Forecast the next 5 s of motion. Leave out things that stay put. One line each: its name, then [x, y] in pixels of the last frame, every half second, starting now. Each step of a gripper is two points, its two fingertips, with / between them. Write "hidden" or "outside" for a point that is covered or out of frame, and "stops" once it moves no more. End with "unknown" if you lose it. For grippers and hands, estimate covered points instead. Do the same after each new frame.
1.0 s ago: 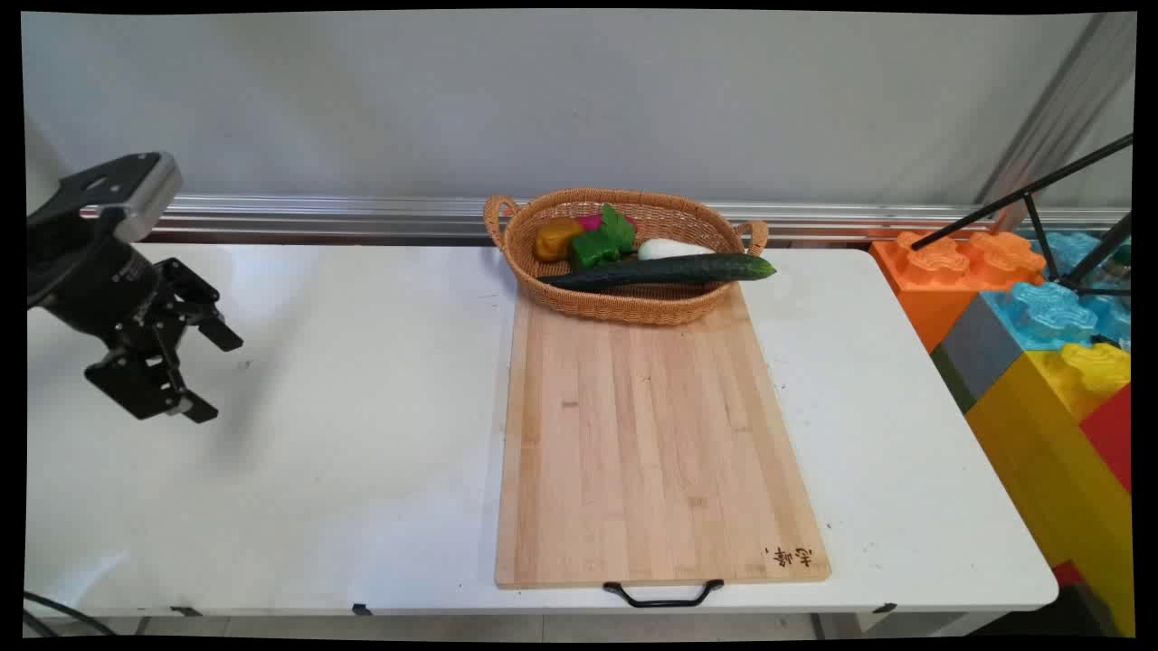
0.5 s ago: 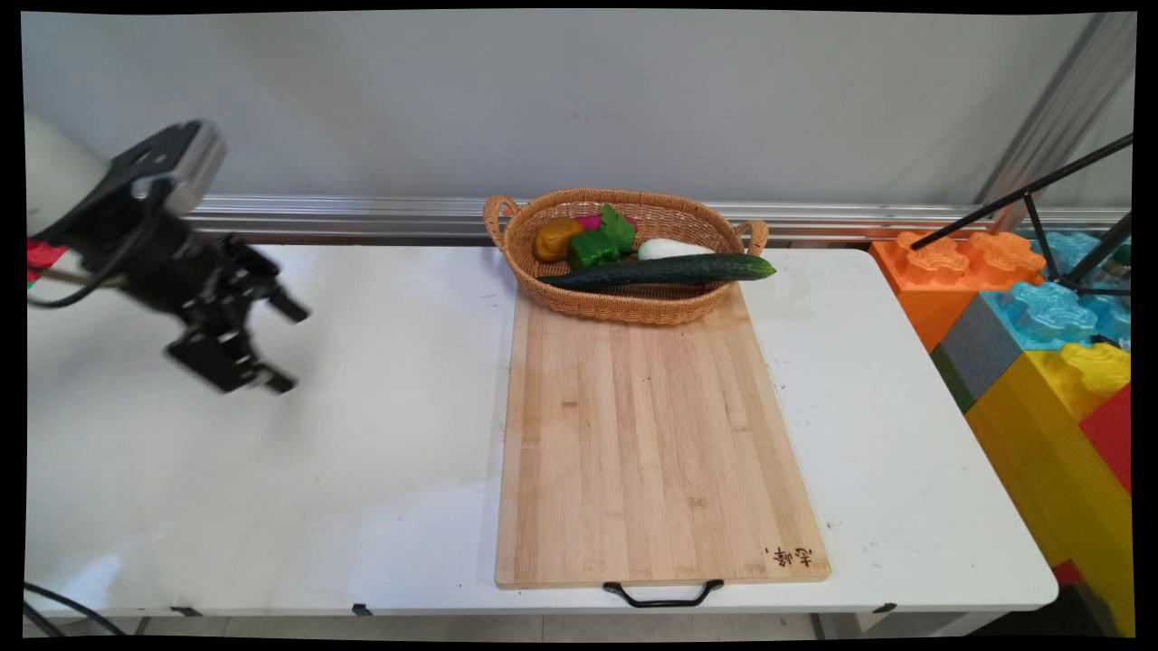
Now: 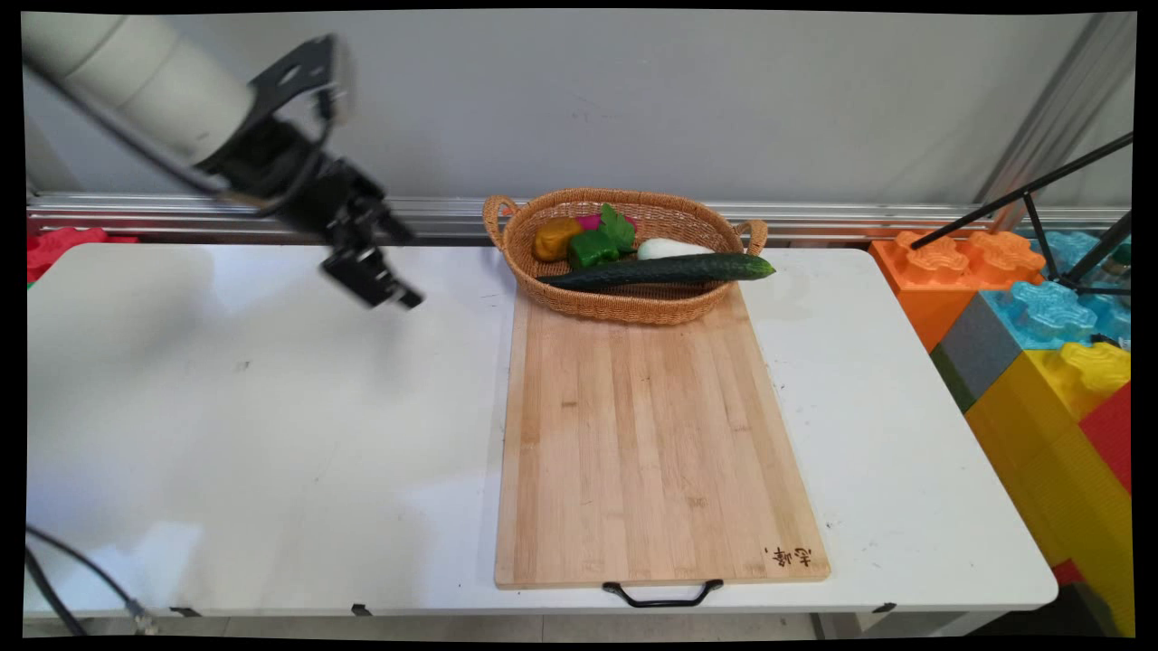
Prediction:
yellow-brown potato: [561, 237] [561, 237] [561, 237] [561, 237] [561, 237] [561, 237] [561, 237] [561, 237] [561, 237] [583, 227] [609, 217]
black robot gripper: [409, 235]/[418, 300] [480, 172]/[504, 227] [545, 145]/[566, 184] [548, 158]/[563, 195] [543, 187]/[555, 223] [543, 206]/[552, 243] [548, 218]/[552, 254] [552, 224]/[554, 258] [553, 227]/[554, 252] [574, 215]/[577, 242] [598, 200]/[604, 231]

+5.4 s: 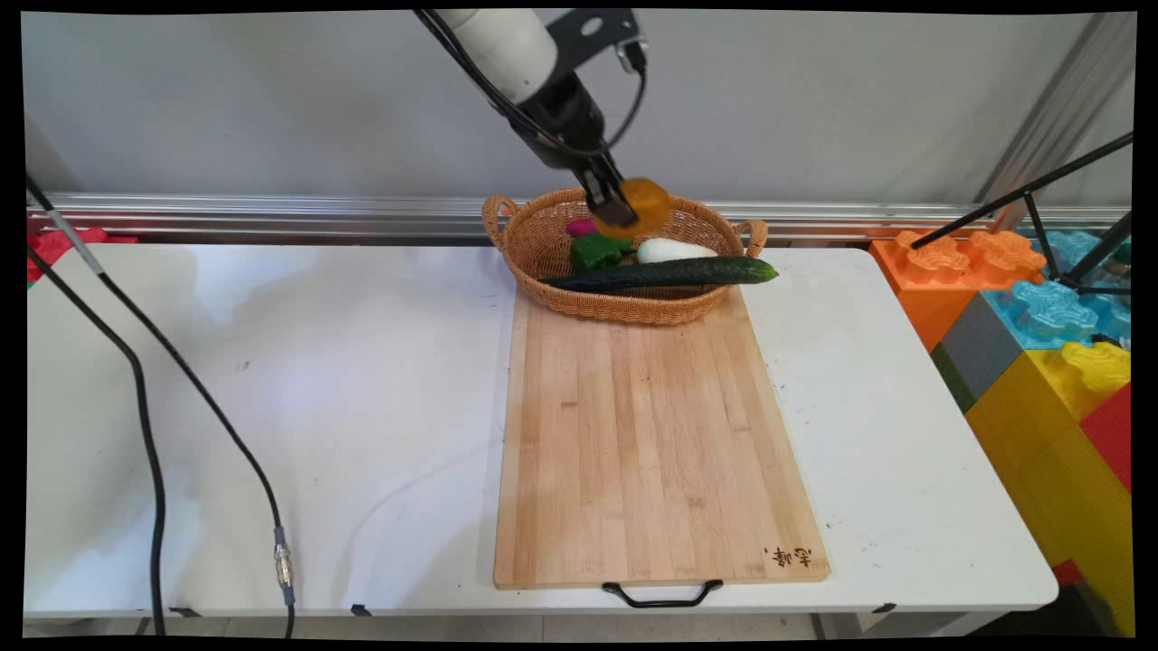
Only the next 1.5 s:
yellow-brown potato: [630, 208] [662, 284] [686, 346] [691, 374]
black robot gripper: [617, 188]/[626, 222] [650, 265]/[657, 299] [674, 328]/[678, 361] [680, 356]/[684, 387]

